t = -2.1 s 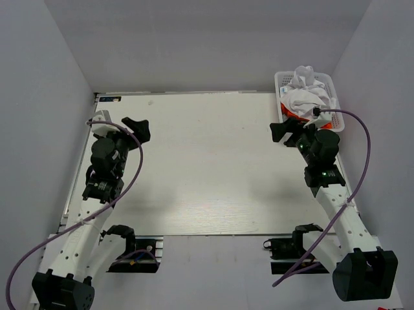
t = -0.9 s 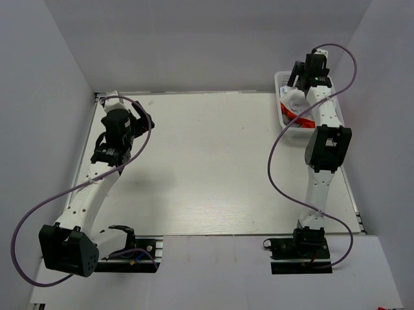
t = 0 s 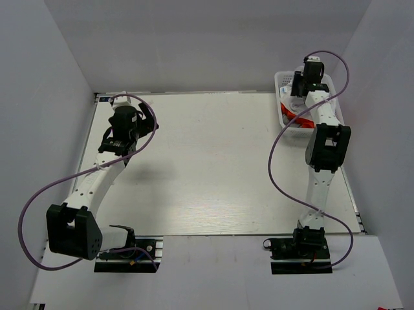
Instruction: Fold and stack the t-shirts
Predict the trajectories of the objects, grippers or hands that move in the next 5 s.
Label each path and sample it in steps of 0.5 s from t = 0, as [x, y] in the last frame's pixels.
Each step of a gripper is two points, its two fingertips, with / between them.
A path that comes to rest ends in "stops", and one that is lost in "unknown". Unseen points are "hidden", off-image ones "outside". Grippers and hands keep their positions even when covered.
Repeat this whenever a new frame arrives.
white t-shirt: [307, 94] [307, 94] [305, 91] [285, 83] [237, 102] [199, 167] [199, 168] [199, 168] [198, 168] [197, 164] [193, 106]
robot's left gripper: [134, 128]/[154, 119] [133, 129]/[154, 121] [132, 129]/[153, 121] [128, 125]/[149, 116] [127, 130]/[148, 120] [126, 143]/[145, 128] [141, 183]/[159, 170] [144, 192]/[160, 179] [154, 182]/[154, 182] [151, 159]/[151, 159] [151, 70]/[151, 70]
robot's right gripper: [296, 90]/[308, 91] [295, 100]/[314, 100] [304, 102]/[304, 102] [308, 37]/[308, 37] [258, 24]/[258, 24] [233, 124]/[244, 124] [235, 151]/[250, 150] [220, 175]/[235, 171] [220, 169]/[228, 169] [229, 151]/[229, 151] [229, 75]/[229, 75]

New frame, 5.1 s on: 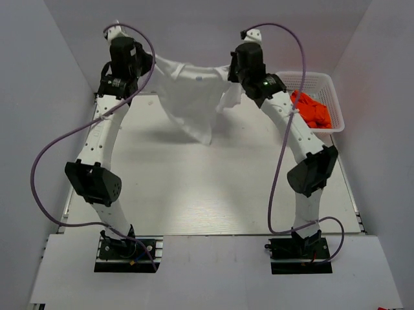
white t-shirt: [193, 93] [201, 118] [204, 152] [204, 152] [201, 159] [201, 161] [204, 161] [204, 161] [208, 158] [215, 158] [217, 161]
robot's left gripper: [150, 56]/[150, 56] [154, 139]/[154, 139] [142, 177]/[160, 164] [152, 172]/[169, 160] [163, 136]/[179, 125] [177, 114]/[193, 107] [172, 154]/[190, 149] [171, 164]/[189, 158] [169, 164]/[187, 157] [169, 164]/[187, 157] [159, 162]/[178, 155]
robot's right gripper: [233, 68]/[233, 68] [241, 139]/[261, 140] [237, 159]/[257, 160] [233, 160]/[252, 160] [205, 203]/[219, 193] [180, 184]/[190, 169] [236, 164]/[255, 165] [249, 174]/[260, 175] [255, 169]/[255, 169] [257, 186]/[277, 188] [249, 156]/[269, 159]

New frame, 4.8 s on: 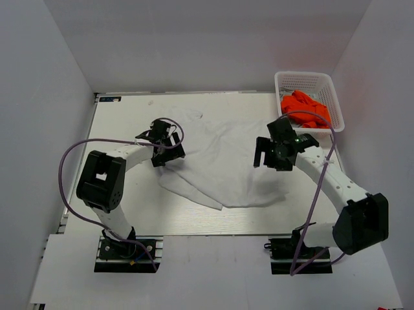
white t-shirt: [217, 161] [217, 161] [207, 143] [206, 136] [206, 136] [206, 136] [205, 136] [198, 149] [195, 153] [195, 153] [196, 138]
robot's left gripper: [164, 164]/[182, 156] [156, 157]/[175, 151] [148, 135]/[166, 129] [153, 122]/[172, 118] [183, 171]/[202, 171] [188, 172]/[198, 174] [184, 180]/[184, 180] [154, 210]/[161, 209] [153, 178]/[175, 172] [149, 149]/[167, 140] [149, 126]/[166, 119]
robot's right gripper: [256, 165]/[277, 168] [242, 147]/[261, 149] [237, 126]/[254, 129] [232, 130]/[250, 126] [240, 168]/[258, 170] [239, 166]/[256, 171] [241, 165]/[257, 170] [242, 165]/[258, 170] [245, 156]/[263, 157] [241, 153]/[259, 155] [246, 139]/[264, 143]

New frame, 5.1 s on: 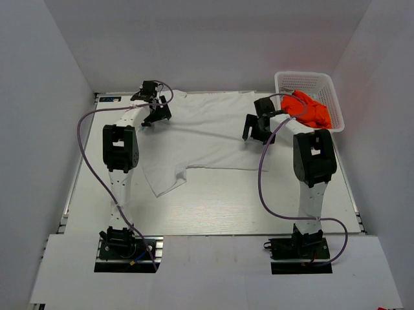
white t-shirt: [197, 136] [197, 136] [197, 136] [197, 136] [197, 136] [197, 137] [199, 145] [201, 145] [203, 139] [201, 132] [201, 129]
robot's left gripper: [151, 124]/[168, 118] [147, 143]/[166, 135] [150, 208]/[169, 197] [153, 199]/[165, 191] [160, 191]/[160, 191] [157, 196]/[157, 196] [155, 209]/[155, 209] [165, 179]/[165, 179] [160, 145]/[160, 145] [158, 126]/[158, 126] [156, 119]/[156, 119]
robot's right gripper: [246, 139]/[263, 142] [241, 140]/[259, 143] [249, 153]/[267, 159] [253, 156]/[271, 163] [259, 167]/[277, 174] [261, 168]/[270, 172] [268, 178]/[268, 178] [265, 174]/[265, 174] [257, 148]/[257, 148] [258, 136]/[258, 136] [262, 134]/[263, 135]

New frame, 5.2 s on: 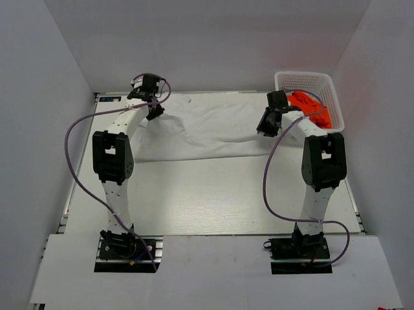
white t-shirt: [201, 128] [201, 128] [199, 137] [195, 158] [195, 158] [195, 158] [195, 158] [195, 158] [195, 158] [196, 158] [197, 163]
robot's left gripper: [152, 117]/[158, 114] [147, 137]/[164, 127] [148, 159]/[165, 148] [141, 183]/[158, 171] [139, 120]/[156, 108] [141, 115]/[158, 108] [149, 113]/[154, 111] [152, 113]/[152, 113] [151, 118]/[151, 118] [145, 121]/[145, 121] [140, 142]/[140, 142]
robot's right gripper: [259, 131]/[265, 134] [242, 132]/[258, 138] [244, 145]/[260, 151] [243, 167]/[261, 171] [243, 126]/[261, 130] [248, 114]/[266, 117] [246, 118]/[264, 121] [242, 118]/[257, 120] [248, 119]/[248, 119] [250, 116]/[250, 116] [255, 124]/[255, 124]

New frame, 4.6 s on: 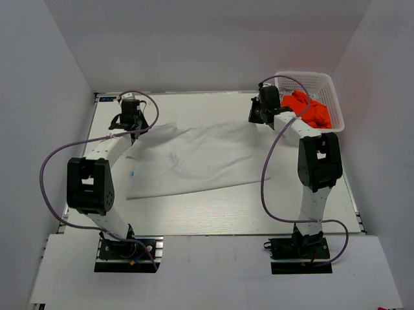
white t-shirt: [196, 159] [197, 164] [197, 168] [197, 170] [197, 169] [197, 160] [201, 154] [206, 154] stops
robot's left gripper: [144, 127]/[144, 127] [139, 144]/[139, 144] [137, 154]/[137, 154] [133, 196]/[149, 180] [145, 172]/[160, 158] [157, 127]/[171, 115] [208, 106]/[220, 98] [204, 105]/[217, 97] [177, 134]/[195, 129] [171, 212]/[188, 207] [185, 208]/[186, 207]
robot's right gripper: [251, 117]/[251, 117] [256, 124]/[256, 124] [258, 128]/[258, 128] [256, 159]/[274, 164] [239, 143]/[255, 146] [216, 179]/[232, 175] [197, 222]/[204, 206] [198, 209]/[206, 190] [216, 208]/[231, 196] [217, 217]/[230, 207] [223, 207]/[224, 206]

